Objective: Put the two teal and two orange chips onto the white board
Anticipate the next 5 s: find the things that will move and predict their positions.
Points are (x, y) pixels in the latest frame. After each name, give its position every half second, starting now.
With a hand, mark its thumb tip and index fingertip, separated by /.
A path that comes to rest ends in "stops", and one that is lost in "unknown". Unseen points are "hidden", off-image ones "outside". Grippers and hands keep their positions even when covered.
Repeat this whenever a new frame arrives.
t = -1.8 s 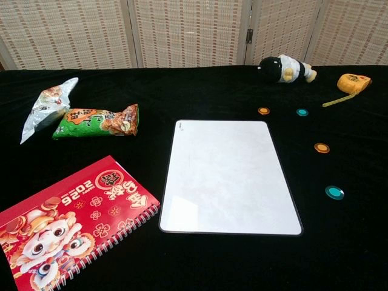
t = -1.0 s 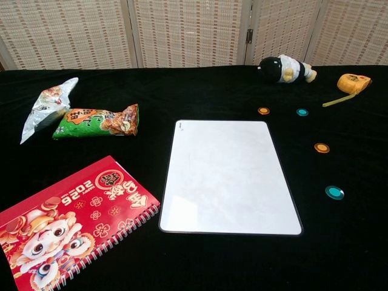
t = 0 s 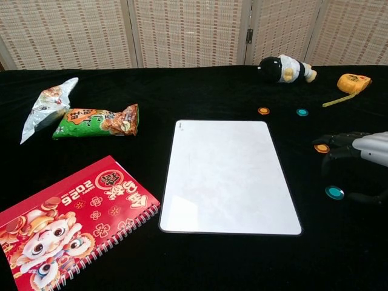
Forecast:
teal chip: (335, 193) (335, 193) (334, 193) (333, 192) (332, 191) (290, 172) (228, 177) (205, 187) stops
silver and black robot hand: (350, 196)/(324, 175) (348, 199)/(326, 181) (346, 201)/(327, 185) (343, 199)/(326, 186) (341, 197)/(325, 184) (298, 179)/(282, 166) (244, 180)/(218, 158) (271, 151)/(245, 125) (312, 120)/(292, 95) (317, 114)/(300, 94) (313, 116)/(298, 103)

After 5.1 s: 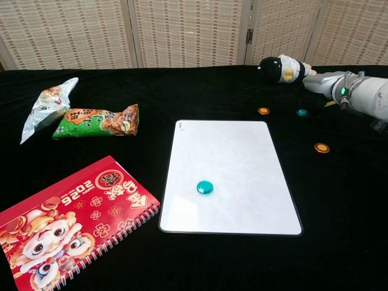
teal chip: (302, 112) (303, 113) (300, 113) (278, 117) (258, 153) (244, 177) (234, 183) (229, 186) stops
silver and black robot hand: (312, 116)/(298, 105) (310, 118)/(298, 108) (307, 117)/(296, 108) (283, 122)/(273, 112) (266, 159)/(251, 149) (252, 184)/(235, 175) (243, 189)/(225, 180) (238, 189)/(211, 174) (272, 155)/(245, 136) (314, 143)/(291, 124) (330, 152)/(311, 135)

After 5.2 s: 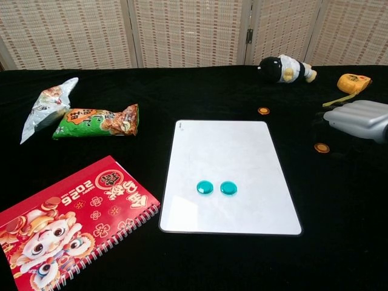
orange chip: (322, 148) (322, 148) (322, 148) (321, 148) (311, 142) (278, 135) (229, 142) (212, 138) (207, 141) (204, 149) (204, 149)
silver and black robot hand: (332, 155)/(314, 139) (330, 156)/(315, 141) (330, 154)/(316, 142) (329, 154)/(315, 142) (318, 148)/(305, 137) (284, 142)/(271, 131) (235, 149)/(224, 139) (217, 145)/(207, 135) (229, 131)/(217, 114) (255, 112)/(241, 82) (271, 115)/(258, 91)

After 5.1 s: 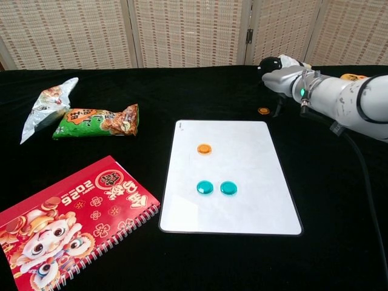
orange chip: (264, 111) (264, 111) (264, 111) (269, 114) (276, 118) (276, 118) (276, 118) (276, 118) (277, 117) (277, 115) (270, 113)
silver and black robot hand: (273, 116)/(261, 92) (267, 119)/(256, 101) (267, 121)/(258, 105) (274, 120)/(264, 108) (282, 119)/(271, 110) (283, 121)/(272, 112) (284, 122)/(272, 112) (285, 122)/(272, 113) (284, 122)/(273, 113) (283, 119)/(273, 110) (275, 119)/(265, 109)

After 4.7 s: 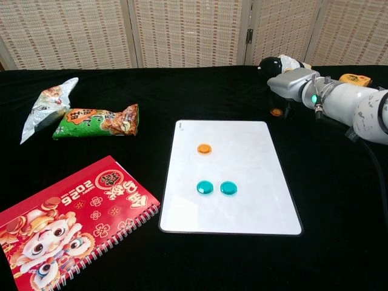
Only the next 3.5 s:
orange chip: (276, 112) (264, 113) (237, 136) (229, 141) (223, 146) (222, 150) stops
silver and black robot hand: (282, 117)/(272, 108) (269, 120)/(259, 110) (243, 142)/(230, 133) (235, 146)/(222, 138) (229, 150)/(215, 140) (241, 134)/(221, 115) (302, 79)/(297, 49) (364, 36)/(387, 3)

